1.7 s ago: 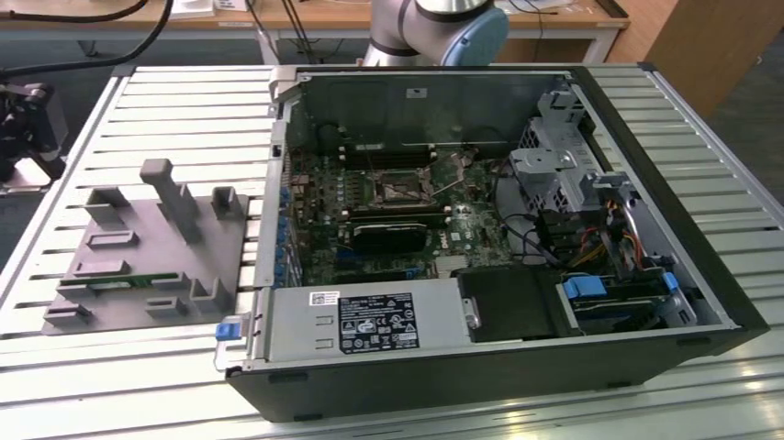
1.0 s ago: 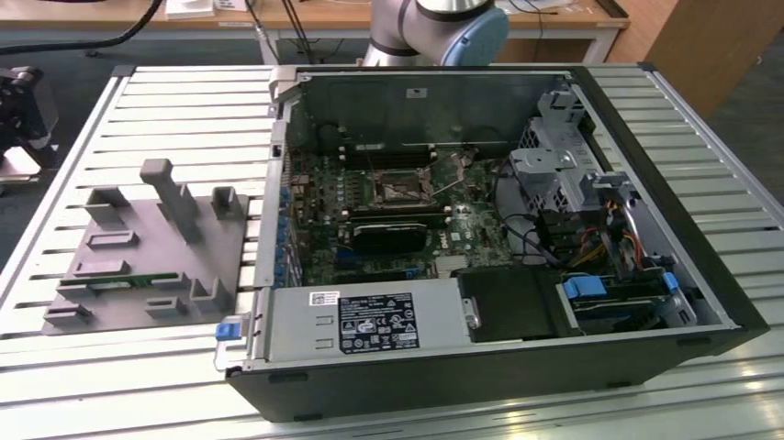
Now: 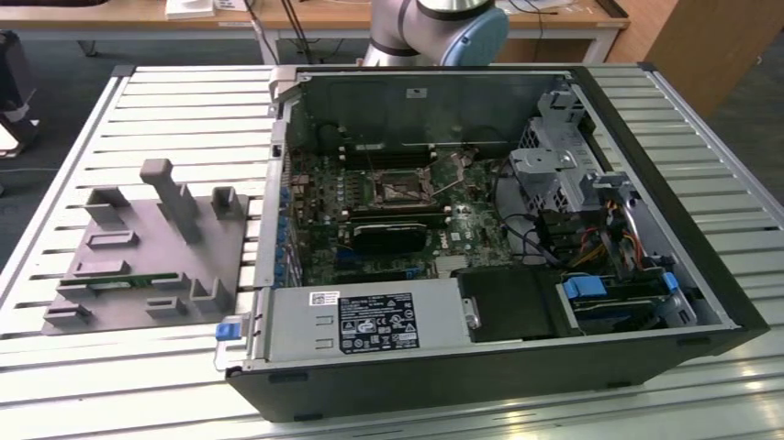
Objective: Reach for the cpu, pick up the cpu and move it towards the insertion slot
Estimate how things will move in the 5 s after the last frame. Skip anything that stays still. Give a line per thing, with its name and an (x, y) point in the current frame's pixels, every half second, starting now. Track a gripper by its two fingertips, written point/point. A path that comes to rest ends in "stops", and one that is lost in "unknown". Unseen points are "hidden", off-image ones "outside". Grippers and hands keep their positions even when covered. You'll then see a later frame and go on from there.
silver square CPU: (0, 139) hidden hidden hidden hidden hidden hidden (46, 114) (64, 113) (84, 112) (104, 112)
gripper: (38, 139)/outside (27, 125)/outside (17, 114)/outside (24, 112)/outside (41, 112)/outside (55, 112)/(3, 113) (74, 112)/(23, 113) (89, 112)/(38, 112) (105, 111)/(55, 112) (126, 111)/(76, 111) (145, 110)/(96, 111)

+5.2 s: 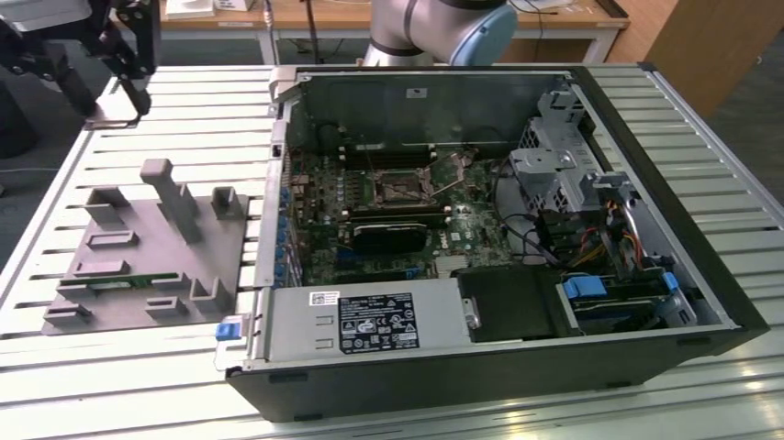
silver square CPU: (111, 111) (129, 111) (145, 110) (161, 109) (176, 109) (190, 108) (203, 108) (217, 108) (231, 107) (246, 107) (261, 106)
gripper: (152, 110)/(103, 110) (168, 109)/(120, 110) (184, 109)/(136, 109) (199, 109)/(151, 109) (213, 108)/(166, 109) (227, 108)/(180, 108) (240, 107)/(194, 108) (252, 107)/(206, 107) (265, 107)/(219, 107) (277, 106)/(232, 107) (290, 106)/(245, 106)

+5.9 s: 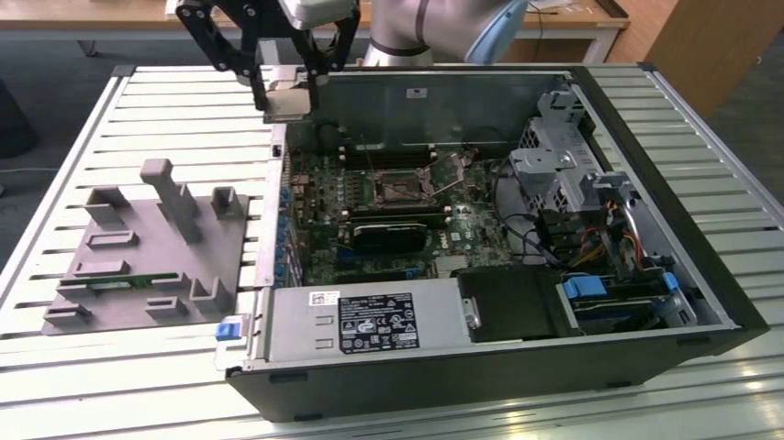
silver square CPU: (288, 105) (303, 105) (319, 104) (334, 104) (351, 103) (369, 103) (386, 102) (403, 101) (416, 99) (429, 97) (442, 95)
gripper: (318, 105)/(274, 105) (333, 104)/(290, 105) (348, 104)/(305, 104) (362, 104)/(319, 104) (376, 103)/(333, 104) (390, 103)/(348, 103) (408, 102)/(366, 102) (427, 101)/(386, 102) (446, 101)/(405, 101) (459, 99)/(418, 100) (464, 96)/(424, 96)

